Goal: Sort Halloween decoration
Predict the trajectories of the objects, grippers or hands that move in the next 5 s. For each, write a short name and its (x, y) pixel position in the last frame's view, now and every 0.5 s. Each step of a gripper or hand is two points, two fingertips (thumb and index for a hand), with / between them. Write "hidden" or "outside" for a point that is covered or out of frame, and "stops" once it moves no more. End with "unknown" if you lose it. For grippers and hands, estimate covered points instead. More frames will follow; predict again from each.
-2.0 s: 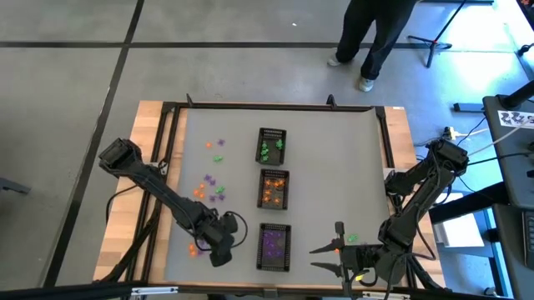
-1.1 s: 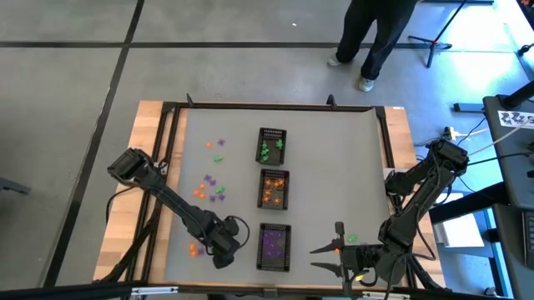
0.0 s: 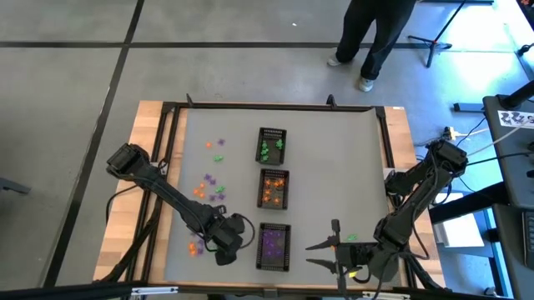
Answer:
robot's left gripper: (230, 235)/(231, 242) (232, 235)/(232, 242) (230, 238)/(230, 243) (242, 218)/(242, 219) (260, 175)/(260, 175) (278, 138)/(278, 138) (272, 130)/(272, 138) (255, 138)/(255, 147) (219, 182)/(218, 191) (211, 236)/(209, 247) (210, 242)/(210, 253)
robot's right gripper: (307, 259)/(306, 249) (306, 260)/(305, 251) (306, 260)/(305, 251) (306, 259)/(305, 250) (305, 240)/(306, 232) (310, 206)/(313, 198) (303, 181)/(306, 174) (297, 191)/(299, 183) (291, 200)/(292, 193) (285, 218)/(286, 211) (283, 228)/(284, 221)

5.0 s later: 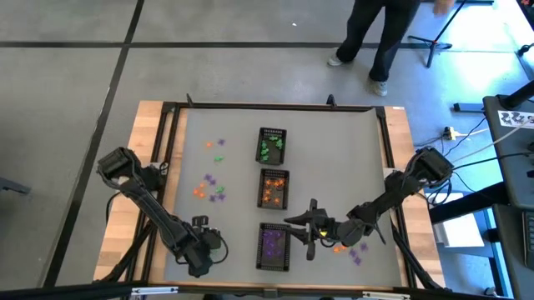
green toy decoration: hidden hidden (229, 220) (240, 198) (255, 170) (267, 148) (272, 153) (276, 157) stops
hand on the left: outside (395, 17)/(390, 23) (419, 39)/(413, 44) outside outside outside outside outside outside outside outside
hand on the right: (434, 11)/(438, 17) (448, 30)/(449, 38) (463, 41)/(464, 52) outside outside outside outside outside outside outside outside
robot's left gripper: (210, 242)/(210, 253) (210, 242)/(210, 248) (223, 226)/(223, 227) (246, 207)/(246, 208) (260, 171)/(260, 171) (267, 147)/(267, 148) (266, 137)/(267, 146) (239, 129)/(241, 138) (217, 146)/(219, 153) (218, 153)/(220, 161) (217, 152)/(220, 160)
robot's right gripper: (283, 228)/(284, 221) (283, 227)/(284, 220) (284, 218)/(286, 211) (282, 220)/(282, 211) (284, 201)/(285, 193) (295, 164)/(296, 156) (295, 157)/(297, 150) stops

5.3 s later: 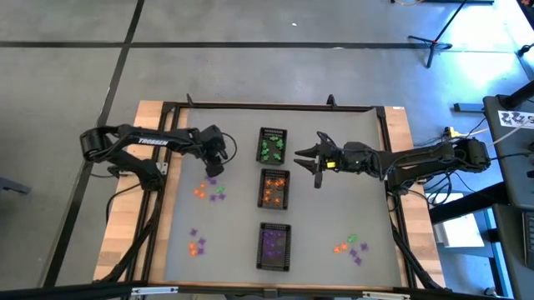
robot's left gripper: (217, 156)/(220, 163) (227, 147)/(227, 147) (255, 144)/(255, 144) (271, 145)/(272, 146) (250, 132)/(251, 138) (218, 139)/(221, 143) (209, 144)/(212, 147) (208, 145)/(208, 145) (223, 143)/(223, 143) (251, 161)/(251, 161) (240, 153)/(240, 153)

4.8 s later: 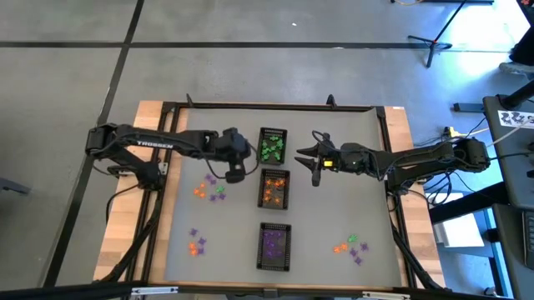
robot's left gripper: (248, 157)/(248, 157) (236, 147)/(236, 148) (234, 147)/(236, 152) (233, 148)/(235, 153) (235, 147)/(235, 148) (254, 160)/(254, 160) (270, 183)/(270, 184) (265, 169)/(265, 177) (223, 132)/(226, 138) (220, 141)/(223, 146) (226, 140)/(226, 141)

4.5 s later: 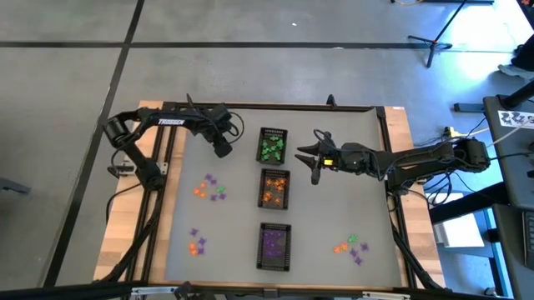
robot's left gripper: (220, 141)/(223, 146) (226, 140)/(226, 141) (252, 172)/(252, 172) (268, 236)/(268, 236) (273, 237)/(272, 242) (273, 245)/(270, 253) (274, 238)/(269, 251) (273, 227)/(266, 240) (275, 225)/(270, 239) (277, 237)/(274, 251) (277, 245)/(275, 260)
robot's right gripper: (295, 154)/(297, 148) (295, 155)/(297, 149) (296, 154)/(298, 148) (295, 157)/(297, 151) (295, 169)/(296, 164) (297, 179)/(299, 173) (298, 174)/(301, 168) (297, 167)/(299, 160) (296, 194)/(295, 187) (287, 232)/(287, 224) (279, 261)/(278, 253)

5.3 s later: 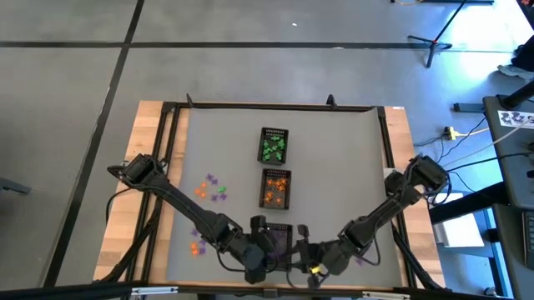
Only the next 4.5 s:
robot's left gripper: (276, 243)/(275, 259) (278, 243)/(277, 258) (283, 242)/(281, 257) (287, 241)/(285, 257) (282, 242)/(280, 258) (236, 223)/(238, 237) (202, 233)/(204, 247) (192, 224)/(196, 236) (193, 225)/(196, 233) (200, 226)/(200, 226)
robot's right gripper: (283, 265)/(282, 256) (283, 260)/(283, 252) (281, 243)/(283, 235) (281, 242)/(283, 234) (282, 242)/(284, 234) (284, 243)/(285, 235) (283, 241)/(284, 233) (280, 237)/(282, 229) stops

